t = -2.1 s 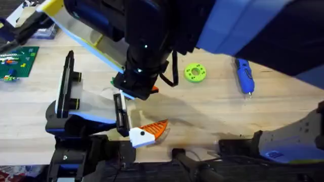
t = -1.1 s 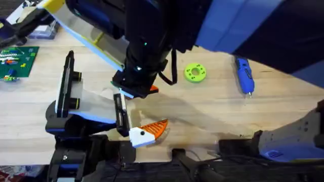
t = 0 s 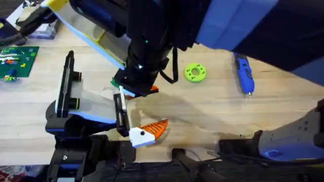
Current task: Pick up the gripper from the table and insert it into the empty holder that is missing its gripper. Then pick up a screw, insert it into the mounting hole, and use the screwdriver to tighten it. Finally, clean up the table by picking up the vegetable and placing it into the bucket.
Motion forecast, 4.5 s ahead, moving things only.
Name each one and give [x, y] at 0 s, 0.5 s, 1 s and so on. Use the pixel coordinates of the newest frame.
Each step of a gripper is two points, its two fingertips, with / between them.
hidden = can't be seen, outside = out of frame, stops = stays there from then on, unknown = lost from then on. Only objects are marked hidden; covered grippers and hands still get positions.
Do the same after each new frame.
orange gripper finger: [144, 90] [144, 90] [144, 90] [144, 90] [144, 90] [144, 90] [144, 90] [145, 93] [146, 98] [148, 102]
left gripper: [168, 120]/[158, 90] [168, 119]/[158, 91] [168, 120]/[158, 91] [168, 120]/[158, 92] [168, 119]/[158, 91] [168, 119]/[158, 91] [168, 119]/[158, 91] [167, 115]/[159, 94] [165, 109]/[161, 99] [163, 104]/[163, 103]
right gripper: [141, 94]/[143, 85] [141, 94]/[143, 86] [141, 95]/[143, 86] [141, 95]/[143, 86] [139, 97]/[144, 84] [138, 97]/[146, 79] [139, 95]/[148, 74] [147, 91]/[157, 69] [160, 86]/[171, 65] [171, 82]/[182, 61]

